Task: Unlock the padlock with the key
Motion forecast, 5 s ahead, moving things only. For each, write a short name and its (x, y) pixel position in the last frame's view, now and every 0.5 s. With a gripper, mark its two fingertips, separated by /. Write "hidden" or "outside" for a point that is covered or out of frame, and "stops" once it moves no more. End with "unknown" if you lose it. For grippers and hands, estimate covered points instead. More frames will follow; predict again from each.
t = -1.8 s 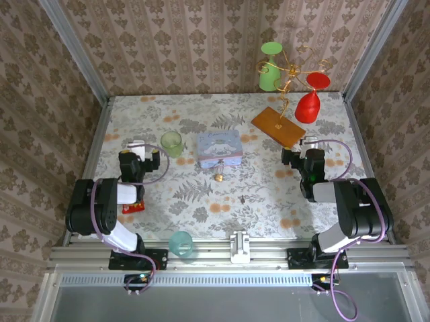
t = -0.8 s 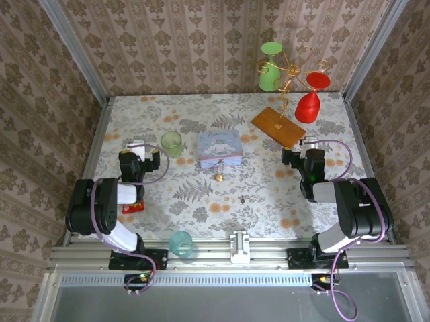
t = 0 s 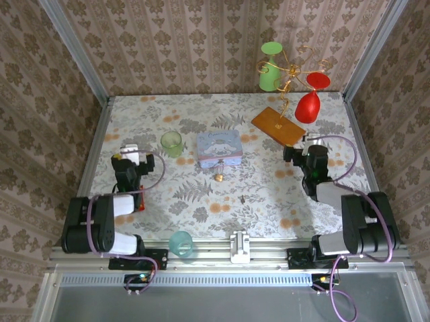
small silver key: (243, 199) (243, 199) (243, 199) hidden hidden hidden hidden hidden hidden hidden (237, 189)
robot's left gripper: (122, 154)/(147, 152) (114, 146)/(137, 139) (174, 139)/(193, 139) (207, 165)/(225, 170) (209, 173)/(226, 177) (210, 175)/(228, 178) (210, 175)/(228, 179) (211, 175)/(228, 179) (209, 177)/(227, 180) (210, 181)/(228, 182) (209, 180)/(223, 176)
robot's right gripper: (290, 145)/(314, 146) (291, 143)/(314, 146) (263, 167)/(285, 168) (247, 189)/(267, 188) (242, 201)/(252, 200) (239, 203)/(246, 201) (242, 202)/(247, 202) (242, 202)/(247, 201) (244, 201)/(246, 201) (244, 199)/(244, 199) (242, 196)/(242, 195)

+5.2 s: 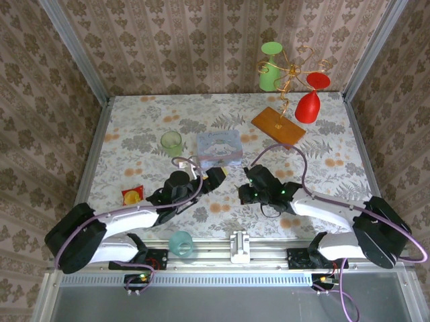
small silver key: (237, 188) (234, 178) (232, 177) (228, 172) (223, 169) (219, 171) (221, 172) (222, 172) (222, 171) (221, 158) (226, 160)
robot's left gripper: (214, 178)/(226, 171) (226, 175)/(232, 168) (225, 176)/(230, 166) (226, 171)/(226, 158) (224, 175)/(223, 158) (225, 170)/(223, 157) (223, 166)/(222, 159) (223, 164)/(222, 162) (221, 163)/(221, 163) (220, 154)/(220, 154) (226, 157)/(226, 157)
robot's right gripper: (241, 192)/(241, 192) (235, 180)/(235, 180) (234, 179)/(234, 179) (226, 172)/(226, 172) (222, 169)/(223, 169) (218, 172)/(219, 172) (223, 174)/(223, 174) (224, 174)/(224, 174) (224, 175)/(225, 175) (232, 168)/(243, 164) (229, 167)/(232, 162)

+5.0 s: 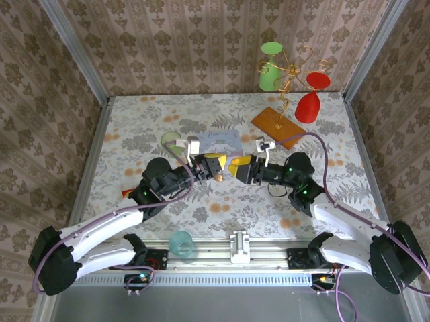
small silver key: (226, 160) (227, 160) (228, 161) (227, 163) (227, 166) (226, 168) (225, 174) (223, 176) (222, 176) (222, 171) (223, 168)
robot's left gripper: (226, 157)/(226, 157) (228, 155)/(228, 155) (230, 152)/(230, 152) (232, 152)/(232, 152) (233, 153)/(233, 153) (225, 155)/(228, 158) (220, 152)/(225, 158) (223, 163)/(227, 170) (226, 168)/(228, 170) (225, 164)/(225, 164) (226, 161)/(226, 161)
robot's right gripper: (229, 167)/(232, 162) (227, 171)/(228, 166) (227, 171)/(227, 166) (225, 170)/(225, 166) (226, 166)/(226, 164) (227, 168)/(227, 168) (228, 176)/(228, 176) (226, 177)/(226, 177) (223, 176)/(224, 175) (224, 175)/(225, 171) (225, 169)/(225, 167)

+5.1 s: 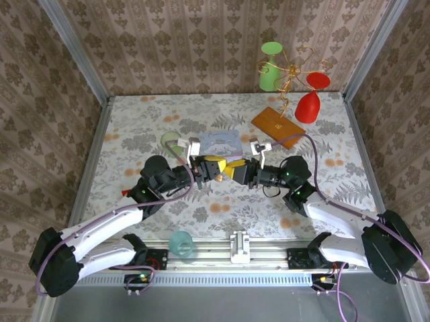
small silver key: (223, 167) (225, 168) (228, 171) (236, 177) (241, 178) (242, 179) (242, 180) (243, 180) (243, 181) (243, 181) (239, 182)
robot's left gripper: (226, 161)/(226, 161) (225, 160)/(227, 163) (206, 149)/(223, 154) (208, 171)/(224, 174) (213, 171)/(223, 172) (218, 169)/(224, 170) (219, 171)/(223, 171) (221, 169)/(224, 170) (222, 171)/(227, 172) (226, 170)/(227, 170) (223, 169)/(224, 169)
robot's right gripper: (225, 169)/(225, 167) (226, 168)/(226, 168) (232, 175)/(232, 175) (239, 180)/(239, 180) (242, 179)/(243, 179) (244, 183)/(244, 183) (244, 183)/(245, 183) (244, 182)/(245, 182) (246, 185)/(246, 185) (247, 185)/(247, 185) (238, 186)/(238, 186)

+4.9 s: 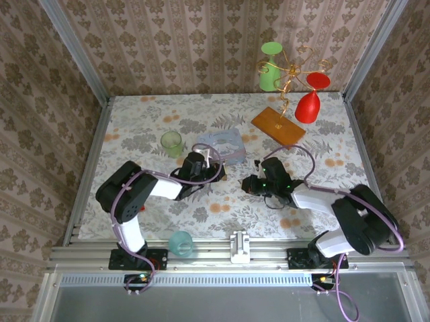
small silver key: (240, 182) (233, 184) (230, 183) (227, 181) (225, 178) (226, 177) (225, 178) (223, 178) stops
robot's right gripper: (242, 185)/(242, 185) (235, 187)/(235, 187) (230, 186)/(230, 186) (227, 184)/(227, 184) (227, 180)/(227, 180) (228, 180)/(228, 180) (228, 179)/(228, 179) (227, 179)/(227, 179) stops

